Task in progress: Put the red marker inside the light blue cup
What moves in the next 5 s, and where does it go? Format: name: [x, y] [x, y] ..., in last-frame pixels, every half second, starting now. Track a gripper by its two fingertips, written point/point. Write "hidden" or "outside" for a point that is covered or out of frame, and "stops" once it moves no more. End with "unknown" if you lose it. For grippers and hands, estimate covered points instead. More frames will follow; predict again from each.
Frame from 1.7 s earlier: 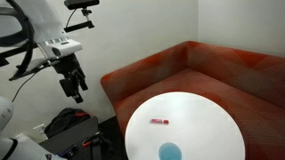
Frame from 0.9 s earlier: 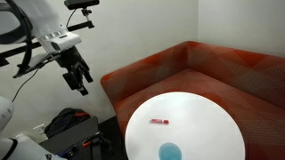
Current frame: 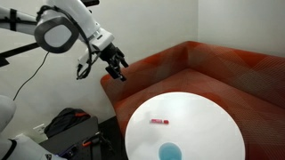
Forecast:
gripper: [125, 79]/[127, 67] [137, 91]/[138, 79] [145, 103]/[147, 91] [146, 104]/[148, 91] [146, 111]/[149, 98] [153, 115]/[156, 102] [159, 121]/[161, 108] [163, 122]/[164, 109] [161, 125]/[163, 113] [161, 122]/[162, 116] [162, 119]/[162, 116]

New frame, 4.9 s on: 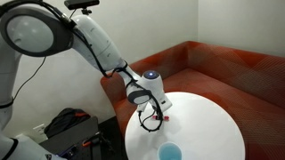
red marker: [160, 118] [159, 112] [159, 111] [161, 114] [163, 117] [167, 116] [172, 112] [175, 110] [182, 113] [188, 120] [182, 126]
gripper: [162, 119]/[162, 117] [161, 116]/[162, 114] [160, 109]/[160, 107] [159, 110]/[160, 107] [166, 120]/[166, 117] [169, 118]/[170, 116] [174, 114]/[177, 111] [177, 111]/[180, 109] [182, 114]/[185, 112] [192, 123]/[195, 120] [184, 125]/[187, 123]

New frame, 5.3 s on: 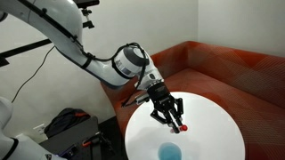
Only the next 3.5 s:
red marker: [179, 129] [177, 141] [175, 147] [174, 151] [176, 152] [176, 153] [172, 154] [171, 156]
gripper: [179, 132]/[183, 129] [176, 144]/[181, 142] [174, 152]/[179, 149] [173, 155]/[178, 152] [175, 155]/[179, 153] [175, 155]/[179, 154] [169, 156]/[182, 151] [164, 150]/[185, 142]

